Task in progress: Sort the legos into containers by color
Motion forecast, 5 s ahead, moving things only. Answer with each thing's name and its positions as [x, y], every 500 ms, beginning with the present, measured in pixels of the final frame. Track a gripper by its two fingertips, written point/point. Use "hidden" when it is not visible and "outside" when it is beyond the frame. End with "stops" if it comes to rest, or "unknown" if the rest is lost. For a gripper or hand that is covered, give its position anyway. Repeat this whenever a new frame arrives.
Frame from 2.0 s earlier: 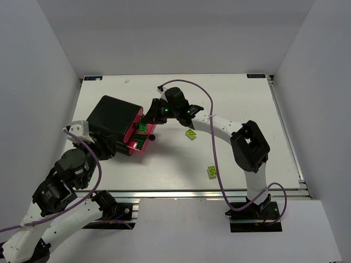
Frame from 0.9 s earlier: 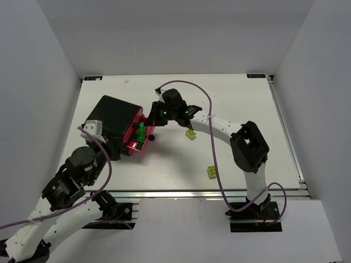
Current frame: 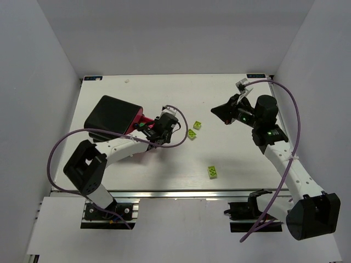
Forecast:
pink drawer with black knob: [139, 134] [138, 134] [136, 133] [132, 132] [129, 130] [128, 130] stops
robot's left gripper: [160, 133]/[166, 135] [153, 129]/[165, 133] [149, 128]/[164, 132] [143, 129]/[158, 133] [139, 128]/[155, 132] [148, 126]/[150, 127] [150, 140]/[151, 140] [140, 137]/[152, 142] [146, 139]/[146, 139] [136, 141]/[141, 144] [135, 140]/[140, 143]
robot's right gripper: [211, 109]/[211, 109] [213, 113]/[213, 113] [215, 113]/[215, 113] [217, 113]/[217, 113] stops

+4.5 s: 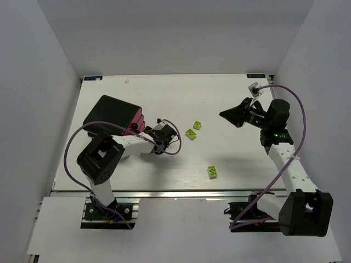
pink drawer with black knob: [129, 135] [129, 135] [129, 135] [129, 135] [131, 136] [139, 139] stops
robot's left gripper: [136, 141]/[141, 144] [135, 140]/[140, 143] [135, 138]/[140, 141] [136, 139]/[140, 141] [140, 140]/[143, 142] [149, 141]/[153, 144] [155, 138]/[161, 141] [181, 137]/[195, 141] [184, 145]/[199, 140] [185, 145]/[198, 138] [186, 140]/[198, 132]
robot's right gripper: [220, 112]/[220, 112] [220, 113]/[220, 113] [220, 113]/[220, 113] [220, 113]/[220, 113] [220, 113]/[220, 113] [220, 114]/[220, 114] [219, 114]/[219, 114] [217, 110]/[226, 106] [220, 113]/[230, 110] stops

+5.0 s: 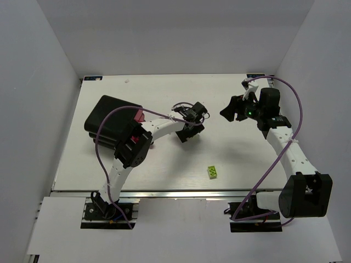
lime green lego brick: hidden [191, 134] hidden hidden hidden hidden hidden hidden [143, 139] stops
robot's left gripper: [186, 140]/[198, 132] [186, 137]/[192, 134] [167, 136]/[173, 136] [143, 132]/[149, 133] [141, 129]/[147, 131] [140, 128]/[148, 131] [156, 130]/[157, 130] [157, 145]/[171, 150] [147, 150]/[160, 156] [143, 148]/[156, 153] [141, 147]/[155, 152]
robot's right gripper: [221, 112]/[230, 109] [220, 112]/[230, 109] [220, 112]/[229, 109] [220, 112]/[228, 109] [219, 112]/[228, 109] [219, 112]/[227, 109] [216, 117]/[219, 115] [209, 149]/[217, 138] [209, 172]/[219, 162] [206, 175]/[218, 167] [210, 172]/[214, 169]

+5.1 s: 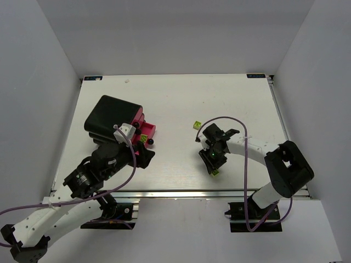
lime green lego brick: [214, 171] [177, 134] [146, 140] [138, 140] [139, 146] stops
small lime green lego brick: [197, 125] [197, 125] hidden hidden hidden hidden [197, 125] hidden hidden hidden [146, 129]
robot's left gripper: [141, 147]/[154, 152] [133, 145]/[145, 151] [127, 143]/[141, 147] [125, 142]/[138, 147] [125, 142]/[138, 146] [125, 143]/[138, 147] [125, 143]/[138, 147] [125, 143]/[138, 147] [125, 143]/[138, 147] [125, 143]/[138, 147] [122, 142]/[135, 146]
robot's right gripper: [209, 172]/[214, 169] [170, 134]/[174, 131] [139, 138]/[143, 136] [133, 136]/[137, 134] [133, 136]/[139, 133] [176, 128]/[186, 123] [193, 127]/[204, 118] [197, 130]/[204, 118] [197, 128]/[199, 124] [178, 132]/[179, 128] [146, 133]/[148, 127]

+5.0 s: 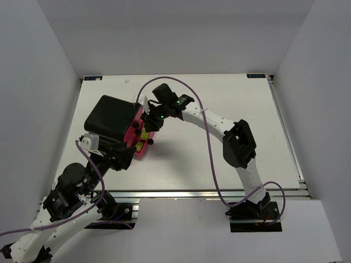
lime green lego brick: [144, 135] [144, 135] [144, 135] [144, 135] [144, 135] [144, 135] hidden hidden [153, 139] stops
lime green lego brick: [139, 146] [139, 146] [139, 146] [139, 146] [139, 146] [139, 146] [141, 146] [144, 148] [147, 150] stops
pink drawer with black knob: [139, 139] [139, 139] [139, 139] [139, 139] [139, 139] [139, 139] [140, 139] [144, 140] [146, 141] stops
robot's right gripper: [146, 131]/[147, 126] [146, 133]/[148, 127] [145, 136]/[149, 126] [151, 123]/[152, 122] [148, 134]/[148, 134] [141, 137]/[141, 137] [143, 141]/[143, 141] [149, 143]/[149, 143] [145, 133]/[148, 123] [156, 138]/[160, 127] [156, 134]/[157, 131]

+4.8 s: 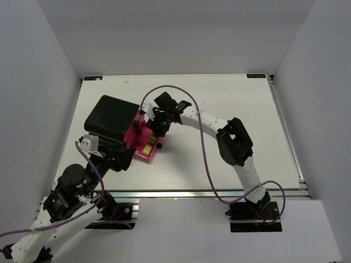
robot's right gripper: [155, 136]/[158, 129] [154, 135]/[155, 133] [152, 134]/[152, 133] [149, 134]/[149, 133] [148, 134]/[148, 134] [146, 135]/[146, 135] [146, 133]/[146, 133] [152, 130]/[152, 130] [151, 128]/[151, 128] [150, 128]/[151, 127] [163, 129]/[163, 129]

